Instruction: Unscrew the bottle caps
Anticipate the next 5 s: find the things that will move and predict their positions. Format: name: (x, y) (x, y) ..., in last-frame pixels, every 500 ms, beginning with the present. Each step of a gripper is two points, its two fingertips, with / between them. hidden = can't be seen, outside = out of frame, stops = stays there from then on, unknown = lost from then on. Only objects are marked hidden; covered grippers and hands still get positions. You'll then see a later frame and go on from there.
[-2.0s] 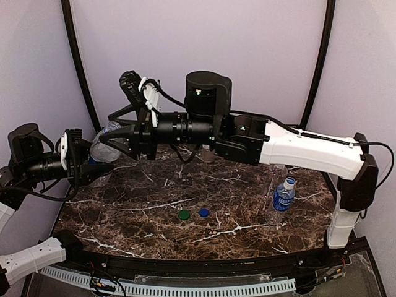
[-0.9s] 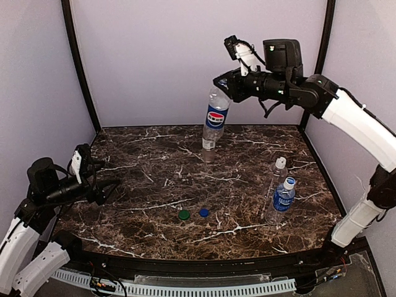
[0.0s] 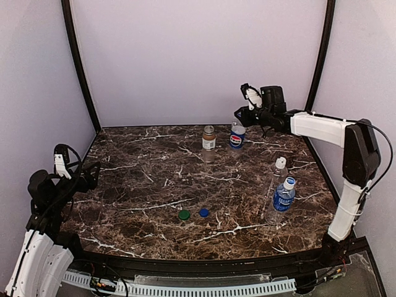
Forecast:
clear unlabeled bottle: (274, 182) (274, 182) (274, 182) (274, 182) (274, 182) (274, 182) (246, 170) (147, 164) (110, 164) (102, 155) (96, 140)
white bottle cap: (281, 163) (281, 163) (281, 163) (281, 163) (281, 163) (281, 163) (259, 149) (169, 141) (130, 144) (123, 141) (121, 136)
robot's left gripper: (81, 162)/(99, 163) (81, 162)/(99, 163) (82, 162)/(100, 163) (80, 162)/(98, 162) (78, 161)/(96, 162) (77, 161)/(95, 162) (78, 160)/(97, 163) (91, 149)/(105, 171) (104, 166)/(108, 192) (103, 164)/(107, 180) (83, 127)/(89, 143)
robot's right gripper: (236, 114)/(241, 113) (234, 116)/(240, 114) (228, 115)/(246, 110) (267, 126)/(290, 124) (275, 159)/(291, 157) (279, 161)/(283, 160) (254, 149)/(259, 148) (157, 142)/(162, 140) (122, 147)/(126, 144) (120, 150)/(131, 145) (117, 144)/(128, 142)

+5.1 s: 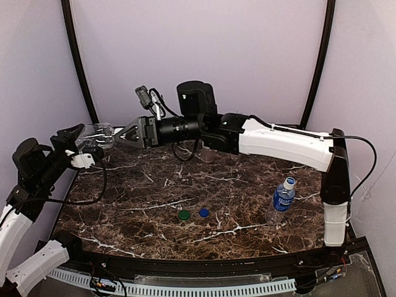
clear unlabeled bottle: (95, 136) (95, 135) (95, 136) (99, 161) (103, 187) (102, 179) (99, 160) (96, 146) (96, 147) (96, 148) (98, 163)
white bottle cap: (120, 134) (121, 135) (121, 136) (124, 163) (127, 190) (127, 178) (124, 154) (122, 139) (124, 146) (124, 148) (126, 165)
robot's left gripper: (82, 125)/(88, 140) (81, 120)/(86, 133) (82, 121)/(88, 134) (92, 139)/(96, 158) (100, 175)/(99, 195) (99, 173)/(99, 194) (97, 152)/(101, 171) (86, 131)/(93, 148) (88, 136)/(93, 152) (88, 134)/(93, 150) (91, 141)/(95, 159)
robot's right gripper: (116, 139)/(127, 138) (117, 139)/(126, 140) (118, 138)/(121, 138) (117, 155)/(120, 147) (128, 193)/(124, 187) (131, 188)/(118, 178) (132, 190)/(131, 157) (131, 142)/(147, 130) (121, 147)/(129, 147) (121, 151)/(125, 152) (121, 161)/(125, 157)

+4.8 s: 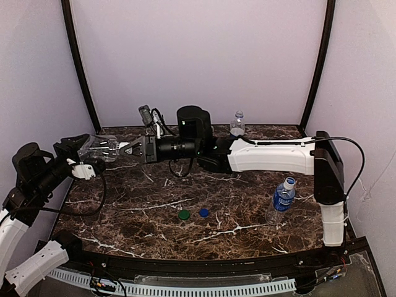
clear unlabeled bottle: (96, 148) (102, 186) (104, 195) (103, 164) (97, 146) (98, 149) (100, 162) (101, 178) (101, 177) (102, 174) (125, 174)
white bottle cap: (124, 148) (129, 191) (132, 200) hidden hidden hidden (227, 208) stops
robot's left gripper: (88, 135)/(93, 151) (101, 169)/(102, 189) (102, 184)/(100, 204) (95, 160)/(101, 178) (89, 148)/(99, 163) (90, 149)/(100, 164) (103, 167)/(107, 186) (106, 176)/(108, 196) (106, 176)/(108, 197) (105, 175)/(108, 195) (104, 168)/(109, 204)
robot's right gripper: (121, 152)/(125, 152) (128, 198)/(128, 186) (136, 200)/(131, 196) (159, 161)/(160, 150) (221, 211)/(225, 205) (221, 216)/(229, 207) (193, 190)/(209, 169) (116, 167)/(122, 137) (108, 166)/(110, 151) (108, 162)/(110, 154) (115, 162)/(118, 154)

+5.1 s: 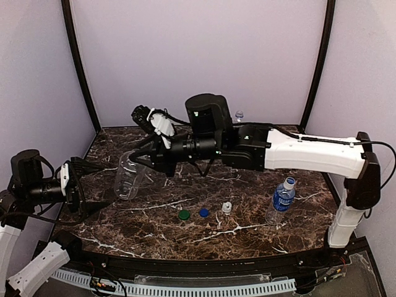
clear unlabeled bottle: (131, 174) (236, 157) (265, 146) stops
blue-labeled bottle with white and blue cap: (281, 201) (281, 201) (281, 201) (281, 201) (281, 201) (281, 201) (281, 201) (281, 195) (245, 172) (167, 154) (126, 158)
robot's left gripper: (103, 168)/(109, 203) (102, 167)/(116, 187) (94, 168)/(112, 178) (95, 170)/(112, 179) (96, 169)/(113, 179) (94, 169)/(112, 179) (90, 169)/(107, 176) (89, 169)/(107, 176) (91, 168)/(108, 177) (101, 150)/(110, 172) (116, 157)/(120, 180)
robot's right gripper: (132, 156)/(135, 149) (242, 137)/(247, 134) (269, 129)/(274, 128) (264, 127)/(273, 126) (266, 112)/(287, 109) (281, 156)/(299, 156) (283, 185)/(302, 181) (285, 181)/(289, 180) (274, 139)/(280, 138) (174, 126)/(178, 125) (141, 133)/(145, 132)

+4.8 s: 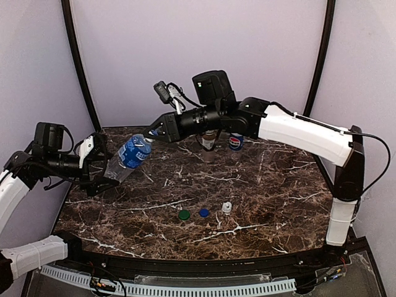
blue-labeled bottle with white and blue cap: (128, 158) (124, 157) (120, 151) (116, 141) (115, 140) (115, 140) (112, 166) (110, 191) (116, 178) (117, 153) (114, 144)
robot's left gripper: (113, 156)/(118, 183) (118, 162)/(121, 177) (111, 149)/(115, 162) (102, 132)/(106, 145) (103, 131)/(107, 144) (102, 131)/(106, 144) (103, 159)/(105, 174) (105, 190)/(102, 205) (109, 175)/(109, 190) (104, 141)/(108, 155) (102, 136)/(106, 149)
robot's right gripper: (146, 134)/(150, 132) (139, 133)/(143, 132) (138, 140)/(150, 139) (139, 129)/(145, 131) (141, 134)/(147, 136) (143, 138)/(147, 138) (137, 170)/(140, 162) (140, 205)/(136, 197) (144, 201)/(135, 171) (147, 147)/(164, 124) (139, 141)/(147, 139)

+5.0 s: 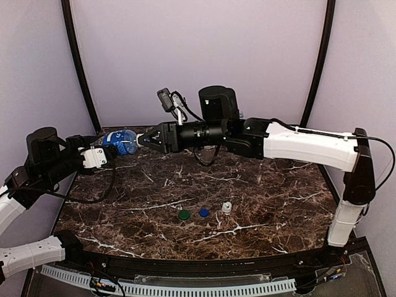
blue-labeled bottle with white and blue cap: (114, 144) (115, 152) (116, 174) (114, 195) (114, 180) (114, 165) (115, 160) (117, 178) (118, 197) stops
robot's left gripper: (102, 136)/(106, 149) (103, 137)/(107, 150) (111, 175)/(111, 190) (109, 185)/(106, 198) (109, 175)/(109, 189) (106, 151)/(108, 164) (104, 147)/(107, 159) (105, 151)/(108, 164) (111, 185)/(110, 198) stops
robot's right gripper: (139, 141)/(147, 139) (142, 144)/(145, 143) (145, 201)/(144, 191) (145, 204)/(141, 202) (153, 187)/(146, 168) (140, 158)/(157, 124) (139, 157)/(148, 150) (141, 165)/(145, 159) (149, 205)/(145, 200) (148, 205)/(144, 203) (155, 200)/(144, 181)

